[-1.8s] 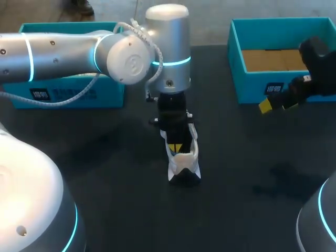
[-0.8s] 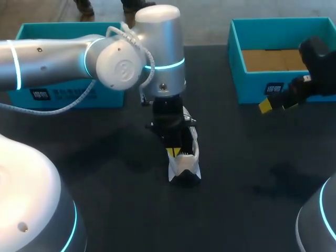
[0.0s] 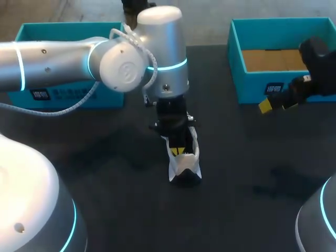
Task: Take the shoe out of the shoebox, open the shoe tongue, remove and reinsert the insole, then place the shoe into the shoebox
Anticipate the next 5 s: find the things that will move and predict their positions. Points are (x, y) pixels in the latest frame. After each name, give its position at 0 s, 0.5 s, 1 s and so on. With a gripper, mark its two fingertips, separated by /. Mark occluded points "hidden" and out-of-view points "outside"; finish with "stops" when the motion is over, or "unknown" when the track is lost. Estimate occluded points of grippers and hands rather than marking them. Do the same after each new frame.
robot's left gripper: (178, 154)/(178, 154) (179, 158)/(178, 158) (182, 155)/(181, 155) (181, 163)/(181, 163) (183, 154)/(183, 154) (183, 154)/(183, 154) (188, 154)/(187, 154) (186, 161)/(185, 162) (185, 165)/(185, 165) (185, 150)/(185, 150) (180, 140)/(180, 140)

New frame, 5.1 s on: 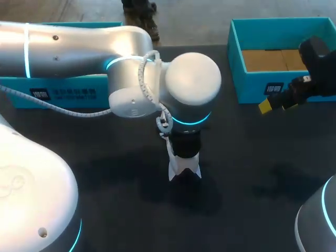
robot's left gripper: (181, 139)/(180, 139) (183, 136)/(179, 137) (193, 136)/(168, 139) (192, 134)/(164, 138) (192, 127)/(164, 131) (191, 115)/(162, 119) (185, 108)/(165, 110) (179, 113)/(174, 113) (181, 125)/(175, 125) (185, 127)/(177, 128) (185, 134)/(176, 135)

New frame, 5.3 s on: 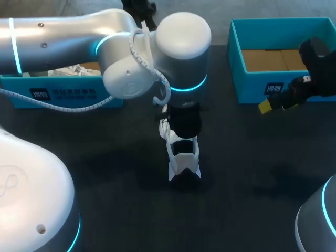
white and beige sneaker: (181, 145) (181, 145) (181, 145) (181, 145) (181, 145) (181, 145) (181, 145) (181, 145) (181, 145) (183, 143) (184, 138)
robot's left gripper: (185, 128)/(177, 130) (180, 126)/(175, 129) (176, 127)/(175, 128) (176, 129)/(175, 129) (174, 121)/(169, 134) (175, 130)/(174, 153) (178, 149)/(177, 171) (185, 155)/(184, 176) (186, 161)/(186, 182) (185, 167)/(185, 182) (186, 174)/(186, 178)

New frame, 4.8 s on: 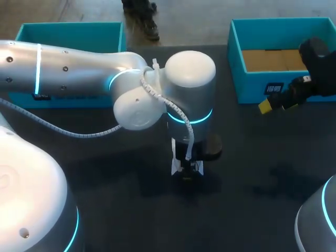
white and beige sneaker: (186, 140) (181, 134) (176, 112) (176, 94) (173, 85) (172, 84) (172, 85) (157, 76) (139, 66) (120, 55) (105, 44)
robot's left gripper: (186, 172)/(187, 177) (184, 171)/(185, 175) (180, 151)/(181, 155) (180, 132)/(180, 136) (178, 123)/(178, 128) (178, 123)/(178, 128) (178, 123)/(178, 128) (162, 123)/(162, 128) (136, 98)/(136, 102) (119, 80)/(119, 84) (106, 73)/(106, 76)

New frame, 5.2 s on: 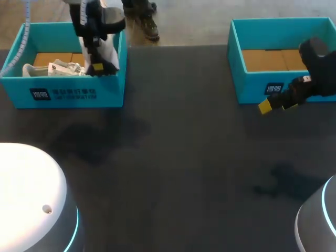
white and beige sneaker: (100, 40) (79, 35) (68, 32) (58, 28) (49, 25) (41, 23) (38, 19) (43, 17) (49, 18) (51, 20) (51, 22)
robot's left gripper: (99, 65)/(99, 68) (77, 58)/(77, 61) (59, 50)/(59, 53) (52, 45)/(53, 48) (53, 45)/(53, 48) (40, 42)/(40, 45) (27, 39)/(26, 43) (16, 36)/(12, 38) (7, 29)/(2, 30) stops

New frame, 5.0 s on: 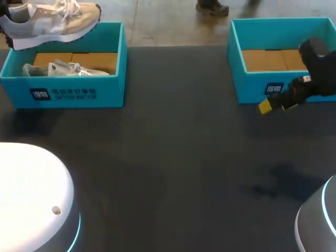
white and beige sneaker: (51, 22) (52, 23) (53, 25) (54, 26) (58, 33) (58, 40) (56, 40) (55, 31) (57, 31) (60, 30) (62, 29)
robot's left gripper: (5, 29)/outside (2, 30)/outside (4, 25)/outside (13, 28)/(8, 27) (19, 33)/(14, 33) (20, 41)/(15, 41) (18, 42)/(13, 41) (16, 34)/(11, 33) (22, 30)/(17, 29) (24, 31)/(20, 31) (24, 32)/(20, 32)

